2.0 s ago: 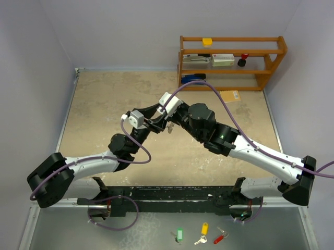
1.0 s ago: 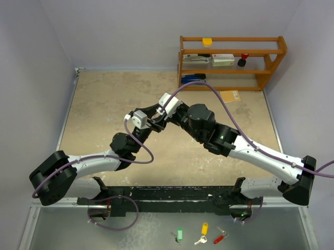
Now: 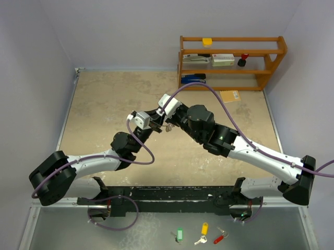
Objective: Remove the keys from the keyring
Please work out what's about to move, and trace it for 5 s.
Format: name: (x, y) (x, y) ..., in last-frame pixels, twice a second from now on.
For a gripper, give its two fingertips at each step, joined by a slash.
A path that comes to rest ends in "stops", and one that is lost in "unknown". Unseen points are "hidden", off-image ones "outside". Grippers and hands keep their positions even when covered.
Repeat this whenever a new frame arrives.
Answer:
large metal keyring with clips: (166, 122) (164, 121) (162, 118) (159, 117) (156, 119) hidden (166, 122) hidden (171, 120) (168, 117) (169, 117)
robot's left gripper: (167, 105)/(168, 106) (164, 104)/(165, 104) (162, 101)/(163, 101) (158, 101)/(159, 102) (153, 105)/(153, 106) (130, 95)/(131, 96) (144, 99)/(150, 102) (155, 103)/(167, 113) (161, 105)/(172, 113) stops
robot's right gripper: (168, 104)/(168, 104) (169, 103)/(169, 103) (168, 104)/(168, 104) (166, 107)/(166, 107) (162, 108)/(162, 108) (175, 110)/(175, 110) (176, 106)/(176, 106) (174, 102)/(174, 102) (173, 103)/(173, 103) stops

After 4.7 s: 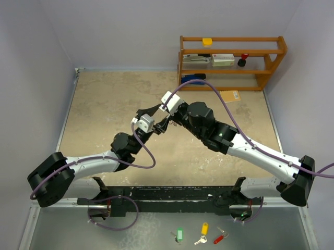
large metal keyring with clips: (171, 118) (167, 117) (166, 116) (169, 119) (168, 121) (166, 118) (166, 119) (166, 119) (166, 118) (165, 117) (163, 116)
robot's left gripper: (162, 104)/(172, 112) (164, 106)/(173, 113) (164, 104)/(172, 110) (166, 105)/(173, 111) (167, 104)/(173, 109) (169, 104)/(174, 108) (170, 105)/(173, 108) (170, 105)/(172, 107) (171, 106)/(171, 106) (168, 103)/(169, 104) (166, 102)/(167, 102)

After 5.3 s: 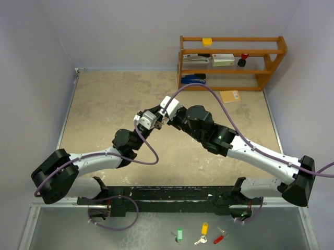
large metal keyring with clips: (162, 116) (160, 116) (159, 115) (158, 115) hidden hidden hidden hidden hidden (146, 124) (146, 124)
robot's left gripper: (166, 102)/(166, 102) (162, 102)/(163, 103) (161, 102)/(162, 102) (158, 100)/(159, 101) (144, 94)/(146, 95) (142, 108)/(143, 109) (143, 118)/(144, 118) (140, 112)/(141, 111) (137, 111)/(144, 111) (135, 109)/(147, 107) (134, 107)/(147, 105)
robot's right gripper: (168, 110)/(168, 110) (166, 111)/(167, 111) (166, 111)/(166, 111) (166, 113)/(166, 113) (172, 120)/(172, 120) (179, 109)/(179, 109) (171, 113)/(171, 113) (170, 110)/(170, 110) (170, 112)/(174, 109) (170, 109)/(177, 105) (178, 99)/(187, 94)

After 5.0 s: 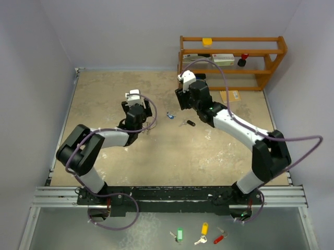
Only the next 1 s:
robot's left gripper: (133, 106)/(147, 104) (114, 102)/(129, 98) (99, 108)/(115, 101)
robot's right gripper: (180, 99)/(189, 94) (206, 100)/(221, 97) (224, 102)/(241, 105)

